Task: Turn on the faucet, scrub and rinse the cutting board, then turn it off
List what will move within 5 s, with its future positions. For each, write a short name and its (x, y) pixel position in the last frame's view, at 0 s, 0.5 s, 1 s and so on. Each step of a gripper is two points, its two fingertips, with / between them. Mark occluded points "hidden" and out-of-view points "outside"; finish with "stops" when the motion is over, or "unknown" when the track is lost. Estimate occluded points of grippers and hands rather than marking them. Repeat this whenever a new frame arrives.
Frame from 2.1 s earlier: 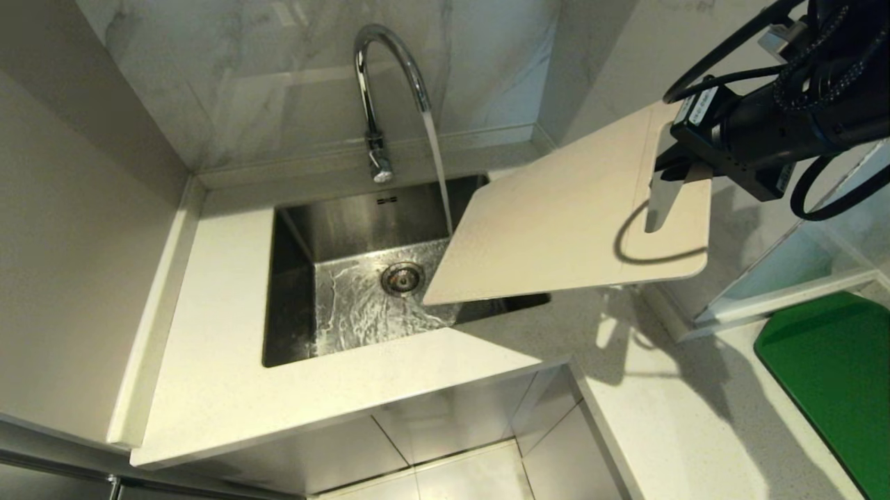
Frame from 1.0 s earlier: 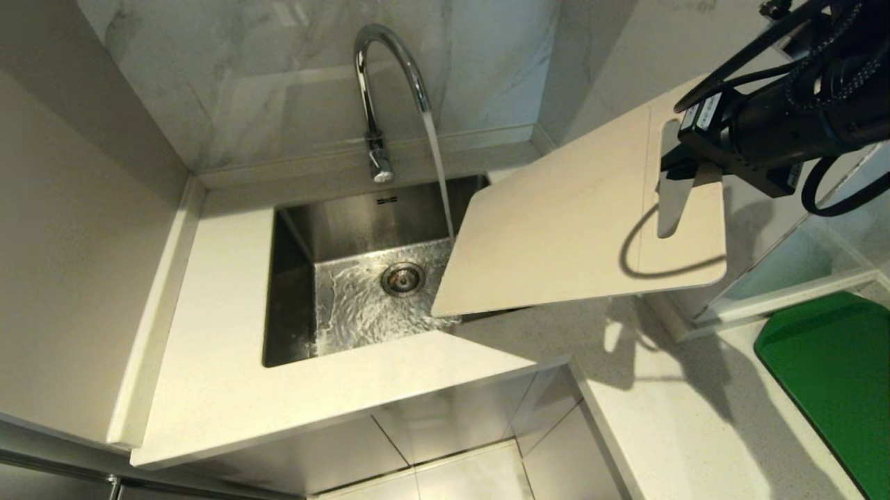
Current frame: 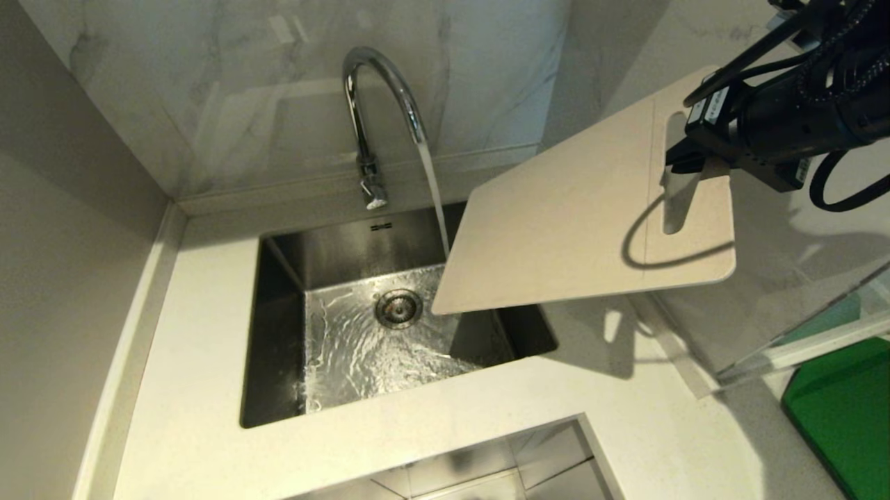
beige cutting board: (599, 212) (599, 212) (594, 219) (541, 237) (499, 255) (521, 263) (543, 271) (566, 283) (594, 308) (616, 293) (623, 292)
yellow and green sponge: hidden hidden hidden hidden hidden hidden hidden hidden hidden (97, 199) (295, 186)
robot's left gripper: outside outside outside outside outside outside outside outside outside (107, 268)/(107, 268) (299, 240)/(299, 240)
robot's right gripper: (664, 163)/(673, 168) (665, 161)/(675, 166) (659, 167)/(668, 172) (604, 183)/(611, 188) (557, 216)/(563, 221) (529, 223)/(535, 228) (559, 226)/(567, 231) (621, 211)/(631, 215) (640, 230)/(650, 234) (661, 217)/(672, 222) (664, 217)/(674, 222)

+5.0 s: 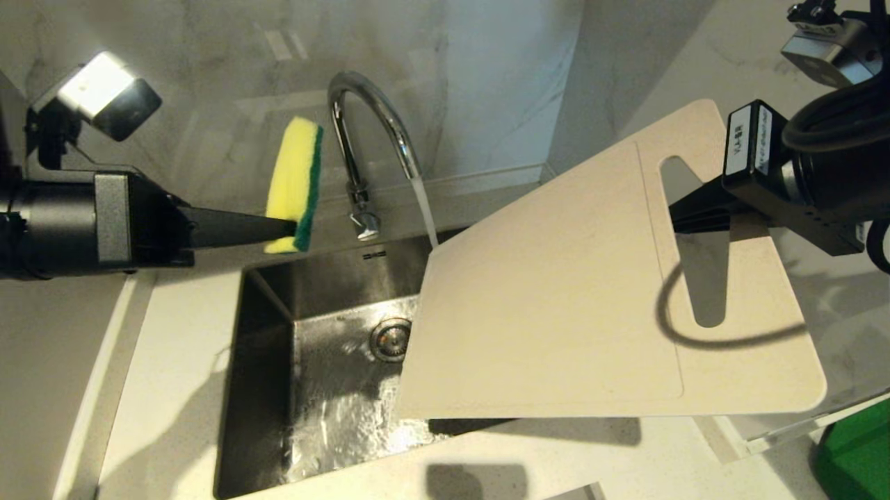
beige cutting board: (623, 292) (622, 293) (616, 298) (610, 296) (608, 292) (610, 290) (607, 292) (601, 300) (601, 300) (601, 298) (590, 294)
yellow and green sponge: (295, 186) (378, 173) (456, 251) (493, 319) (477, 377) (429, 398) (406, 342) (441, 253) (505, 269) (473, 289) (402, 283)
robot's left gripper: (299, 240)/(299, 240) (374, 222)/(374, 222) (453, 304)/(453, 304) (483, 355)/(484, 355) (459, 425)/(460, 425) (415, 431)/(416, 431) (384, 396)/(385, 396) (421, 280)/(421, 279) (496, 307)/(496, 307) (464, 321)/(465, 321) (387, 336)/(388, 335)
robot's right gripper: (664, 217)/(674, 222) (664, 215)/(674, 221) (654, 220)/(665, 225) (651, 221)/(661, 226) (648, 216)/(658, 222) (649, 213)/(660, 218) (649, 213)/(659, 218) (646, 227)/(656, 232) (640, 224)/(650, 229) stops

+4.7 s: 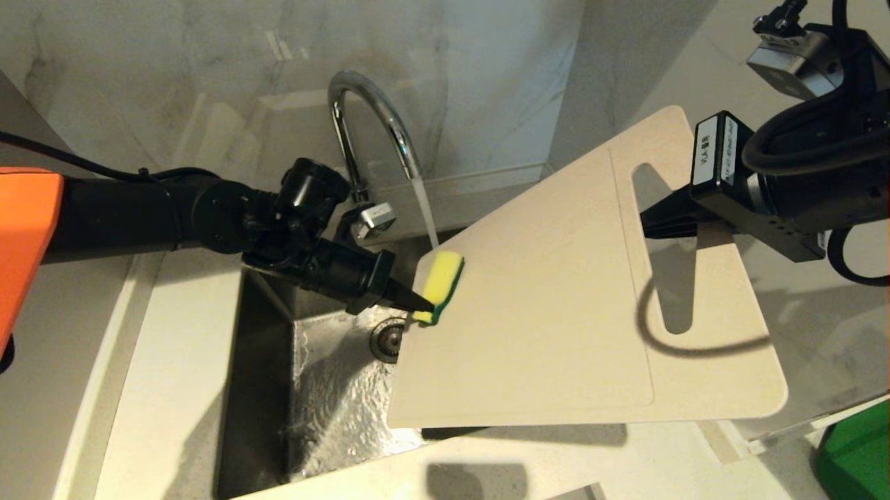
beige cutting board: (592, 296) (587, 292) (566, 290) (531, 281) (490, 263) (487, 247) (557, 233) (666, 314) (684, 377) (661, 415) (622, 434)
yellow and green sponge: (439, 286) (370, 281) (332, 239) (314, 208) (302, 210) (293, 209) (284, 200) (272, 200) (271, 203) (272, 208) (275, 219)
robot's left gripper: (428, 317)/(429, 316) (354, 330)/(355, 329) (313, 258)/(314, 257) (311, 230)/(311, 229) (297, 250)/(298, 249) (291, 249)/(291, 248) (283, 245)/(283, 244) (269, 247)/(269, 246) (267, 244)/(267, 243) (269, 253)/(269, 252) (272, 257)/(272, 256)
robot's right gripper: (637, 222)/(646, 227) (633, 217)/(643, 222) (623, 224)/(632, 229) (575, 215)/(583, 219) (543, 202)/(550, 207) (545, 201)/(552, 205) (614, 176)/(622, 181) (775, 216)/(786, 222) (821, 306)/(834, 311) (750, 326)/(761, 330) (704, 368)/(715, 370)

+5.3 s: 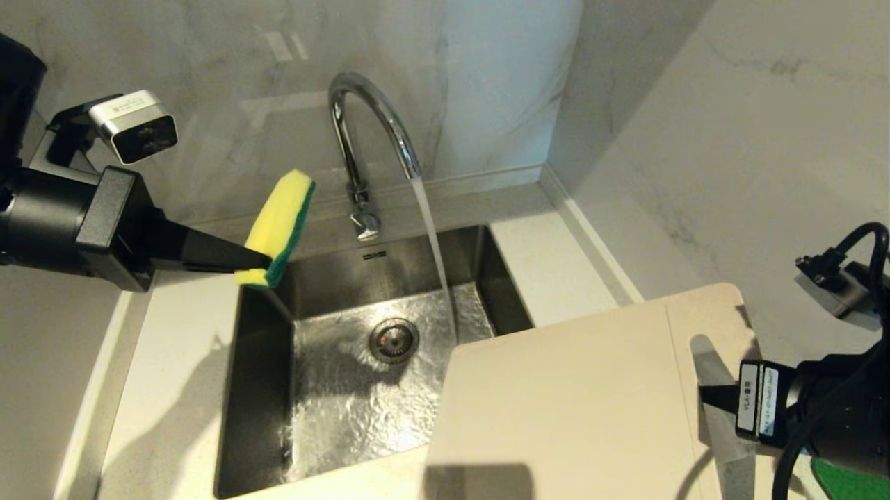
beige cutting board: (605, 444) (579, 458) (552, 472) (527, 480) (522, 461) (524, 439) (524, 428) (510, 417) stops
yellow and green sponge: (278, 229) (287, 233) (296, 237) (305, 240) (312, 251) (318, 267) (318, 272) (320, 272) (321, 271) (317, 272) (312, 273)
robot's left gripper: (273, 272)/(273, 271) (288, 293)/(288, 293) (289, 298)/(290, 298) (300, 289)/(301, 288) (311, 294)/(311, 294) (314, 310)/(314, 310) (313, 315)/(314, 315) (315, 316)/(315, 315) (316, 315)/(316, 314) (313, 317)/(313, 317) (308, 322)/(308, 322)
robot's right gripper: (704, 393)/(716, 395) (699, 465)/(714, 467) (670, 465)/(685, 467) (630, 441)/(644, 441) (614, 414)/(627, 414) (627, 403)/(640, 403) (628, 399)/(643, 399) (611, 398)/(658, 398) (609, 405)/(666, 406) (636, 408)/(639, 408) (687, 363)/(690, 363)

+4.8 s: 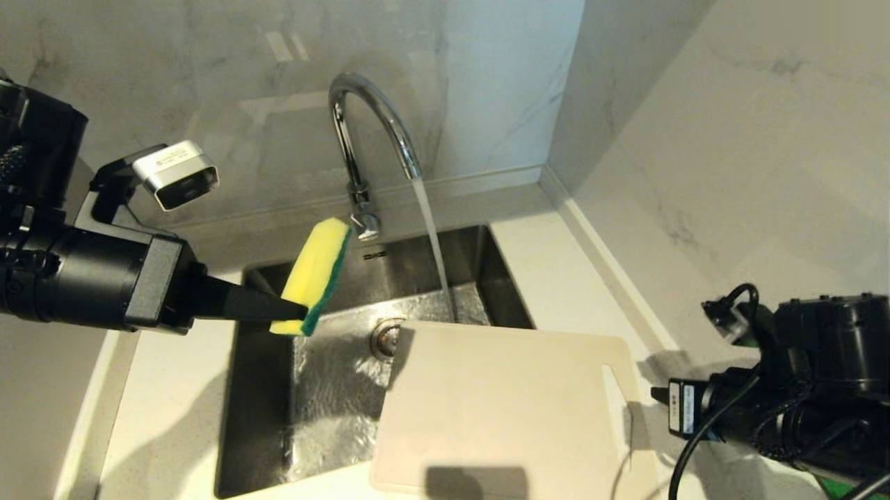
yellow and green sponge: (313, 276) (310, 269) (311, 268) (315, 268) (317, 270) (318, 275) (316, 278) (310, 277) (307, 278) (325, 263) (360, 254)
robot's left gripper: (309, 321)/(309, 321) (305, 319)/(305, 319) (307, 312)/(308, 312) (312, 314)/(312, 314) (314, 312)/(315, 312) (317, 322)/(317, 322) (313, 326)/(313, 326) (305, 325)/(305, 325) (303, 328)/(303, 328) (317, 315)/(318, 315) (353, 292)/(354, 292)
robot's right gripper: (655, 391)/(657, 391) (797, 337)/(800, 337) outside outside outside outside outside outside outside outside outside

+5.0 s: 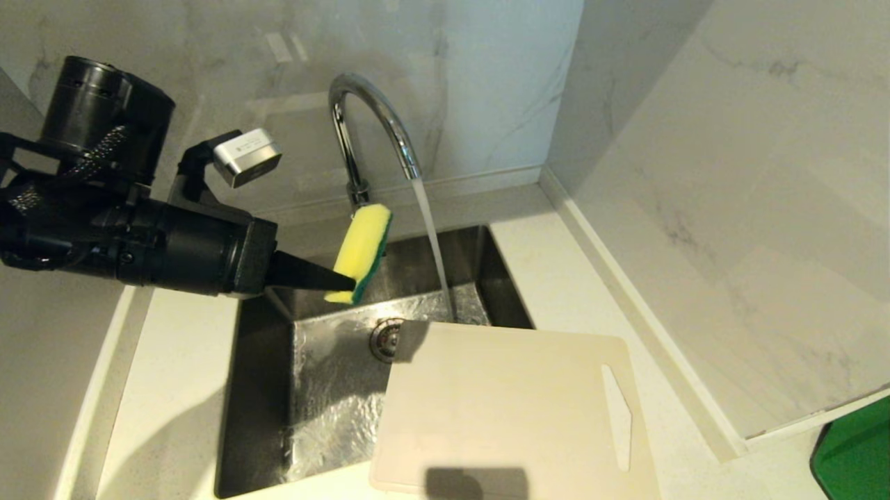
yellow and green sponge: (360, 254) (292, 270) (246, 297) (201, 326) (156, 354) (162, 359) (168, 364) stops
robot's left gripper: (353, 292)/(354, 292) (287, 298)/(288, 298) (217, 325)/(219, 325) (166, 360)/(167, 360) (147, 371)/(166, 369) (131, 364)/(184, 361) (150, 304)/(212, 311) (231, 268)/(261, 275) (290, 275)/(291, 275) (326, 249)/(327, 249) (349, 233)/(350, 233)

